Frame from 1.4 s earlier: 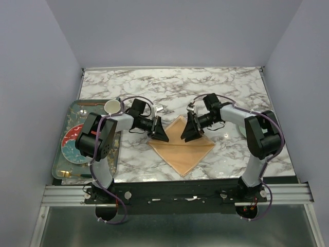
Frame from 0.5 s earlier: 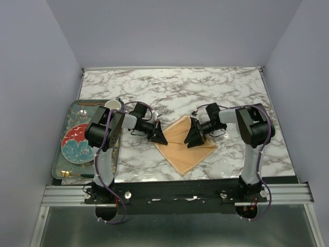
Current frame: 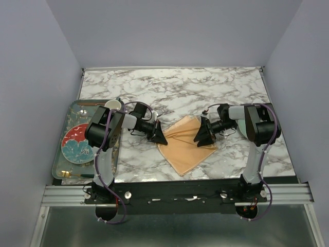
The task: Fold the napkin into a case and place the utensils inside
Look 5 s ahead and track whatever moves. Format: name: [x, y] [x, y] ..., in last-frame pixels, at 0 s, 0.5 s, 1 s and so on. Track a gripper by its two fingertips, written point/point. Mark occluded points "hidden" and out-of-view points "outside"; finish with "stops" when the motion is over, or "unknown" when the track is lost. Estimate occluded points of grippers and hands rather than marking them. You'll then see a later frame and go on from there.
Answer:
peach cloth napkin: [186, 145] [184, 145] [182, 145] [180, 146] stops
robot's left gripper: [167, 143]/[167, 143] [165, 132]/[167, 132] [164, 133]/[165, 133] [155, 138]/[156, 138] [153, 126]/[156, 128] [152, 136]/[154, 137] [152, 139]/[152, 139] [149, 144]/[150, 144] [148, 134]/[149, 135] [155, 139]/[156, 140] [156, 144]/[157, 144]
robot's right gripper: [194, 140]/[197, 145] [191, 134]/[194, 136] [191, 135]/[195, 136] [188, 140]/[192, 140] [191, 139]/[195, 139] [193, 143]/[198, 144] [193, 143]/[198, 144] [193, 142]/[198, 143] [193, 137]/[197, 137] [192, 142]/[197, 142] [197, 140]/[202, 141]

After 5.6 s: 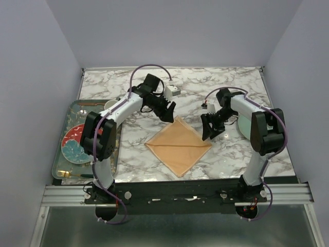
peach cloth napkin: [178, 146] [178, 147] [179, 150] [176, 152] [176, 152] [176, 152] [176, 151] [177, 140] [180, 121] [181, 111] [180, 112]
robot's left gripper: [168, 115]/[173, 121] [176, 114]/[178, 117] [178, 121]/[178, 122] [172, 123]/[172, 123] [172, 123]/[172, 123] [172, 122]/[172, 122] [172, 122]/[172, 122] [172, 114]/[172, 114] [170, 92]/[170, 92] [168, 89]/[168, 89] [161, 120]/[161, 120]
robot's right gripper: [203, 139]/[210, 138] [202, 134]/[209, 133] [202, 133]/[209, 132] [201, 136]/[208, 136] [201, 142]/[208, 143] [204, 147]/[207, 148] [204, 145]/[204, 145] [204, 133]/[204, 133] [208, 110]/[208, 110] [210, 93]/[210, 93] [204, 120]/[204, 120]

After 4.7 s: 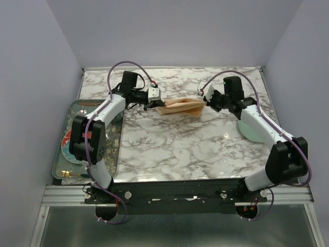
peach cloth napkin: [182, 107] [179, 115] [179, 97] [180, 85] [176, 116] [174, 129] [175, 134] stops
robot's left gripper: [165, 105]/[165, 105] [160, 125]/[160, 125] [164, 85]/[164, 85] [164, 81]/[164, 81] [160, 131]/[160, 131] [157, 149]/[157, 149] [154, 141]/[151, 148] [161, 144]/[161, 148] [162, 143]/[162, 148] [161, 140]/[162, 145] [160, 141]/[161, 146]
robot's right gripper: [207, 103]/[207, 103] [203, 120]/[203, 120] [204, 78]/[204, 78] [205, 77]/[205, 77] [198, 123]/[198, 123] [195, 143]/[195, 141] [198, 143]/[198, 131] [198, 135]/[203, 130] [196, 141]/[201, 140] [198, 144]/[200, 144] [198, 144]/[198, 144]

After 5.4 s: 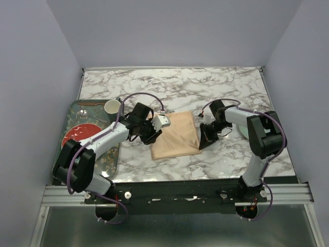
robot's left gripper: [153, 138]/[155, 142] [152, 114]/[160, 121] [156, 115]/[160, 115] [146, 117]/[155, 115] [149, 120]/[155, 117] [153, 116]/[153, 116] [142, 108]/[155, 109] [149, 89]/[160, 95] [164, 121]/[166, 120] [158, 131]/[162, 130] [150, 107]/[156, 110]
robot's right gripper: [200, 149]/[200, 149] [195, 138]/[205, 135] [189, 136]/[193, 136] [191, 143]/[196, 143] [192, 145]/[197, 145] [192, 145]/[197, 145] [189, 142]/[197, 141] [185, 127]/[191, 121] [185, 144]/[189, 145] [191, 144]/[195, 144] [192, 127]/[200, 123]

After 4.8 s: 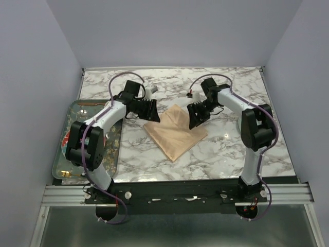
peach cloth napkin: [175, 132] [174, 132] [175, 136] [176, 140] stops
robot's left gripper: [155, 121]/[160, 121] [147, 119]/[152, 122] [148, 144]/[152, 148] [159, 109]/[164, 115] [194, 126]/[197, 129] [195, 133]/[198, 136] [196, 136]/[199, 139] [197, 138]/[198, 139] [197, 138]/[199, 139] [198, 140]/[198, 140] [198, 142]/[198, 142]
robot's right gripper: [189, 129]/[195, 126] [199, 139]/[210, 138] [200, 130]/[210, 133] [203, 129]/[208, 130] [204, 127]/[206, 128] stops

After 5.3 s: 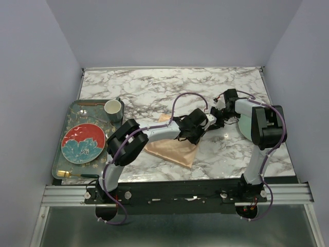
robot's left gripper: [198, 142]/[198, 142] [191, 125]/[195, 129] [164, 112]/[166, 113] [157, 141]/[157, 141] [160, 137]/[164, 140] [174, 155]/[176, 157] [169, 162]/[172, 161] [168, 148]/[171, 149] [165, 117]/[170, 121] [162, 116]/[167, 120] [160, 115]/[165, 119]
robot's right gripper: [204, 130]/[205, 130] [202, 126]/[205, 127] [202, 119]/[205, 120] [194, 128]/[197, 129] [192, 118]/[197, 119] [187, 146]/[191, 150] [185, 156]/[189, 161] [188, 148]/[193, 150] [199, 113]/[206, 114] [198, 115]/[204, 116] [196, 115]/[201, 117]

